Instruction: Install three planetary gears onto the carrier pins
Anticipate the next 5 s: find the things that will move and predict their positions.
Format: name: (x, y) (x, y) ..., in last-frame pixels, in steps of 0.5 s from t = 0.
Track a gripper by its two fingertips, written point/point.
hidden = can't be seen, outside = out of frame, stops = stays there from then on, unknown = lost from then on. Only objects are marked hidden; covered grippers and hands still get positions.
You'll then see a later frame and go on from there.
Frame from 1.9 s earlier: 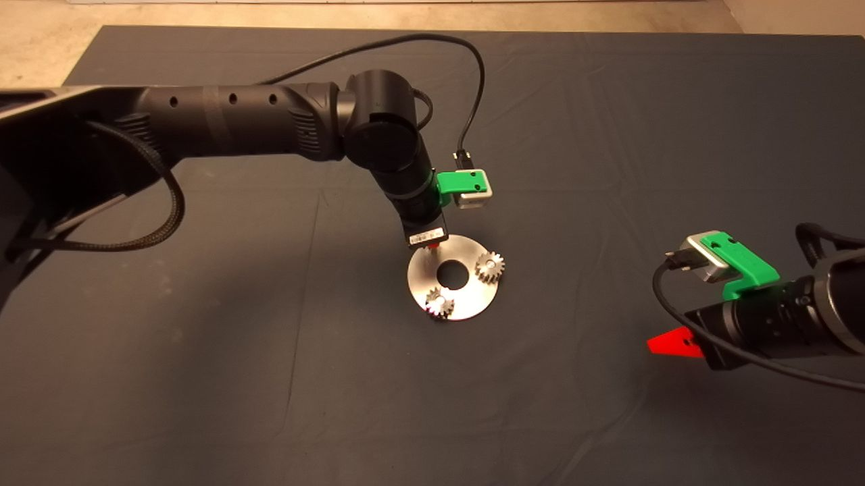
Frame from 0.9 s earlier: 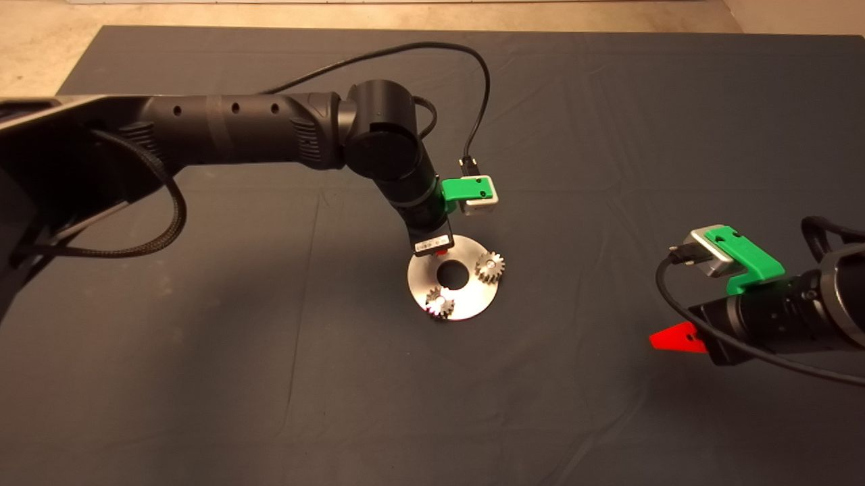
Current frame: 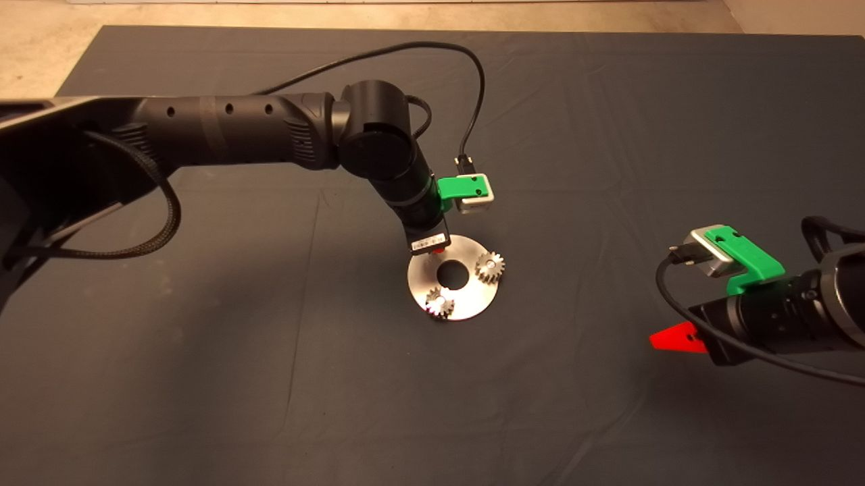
robot's left gripper: (436, 232)/(440, 243) (437, 232)/(440, 243) (438, 233)/(442, 244) (435, 243)/(438, 254) (434, 242)/(437, 253) (433, 242)/(436, 253) (433, 240)/(437, 255) (433, 238)/(438, 257) (427, 237)/(433, 255) (325, 217)/(339, 231) (133, 357)/(164, 362)
robot's right gripper: (657, 340)/(696, 329) (657, 342)/(697, 330) (657, 341)/(697, 330) (657, 341)/(697, 330) (657, 341)/(697, 330) (657, 341)/(697, 330) (657, 341)/(697, 330) (657, 341)/(697, 330) (659, 340)/(700, 329) (643, 331)/(683, 316) (657, 336)/(701, 327)

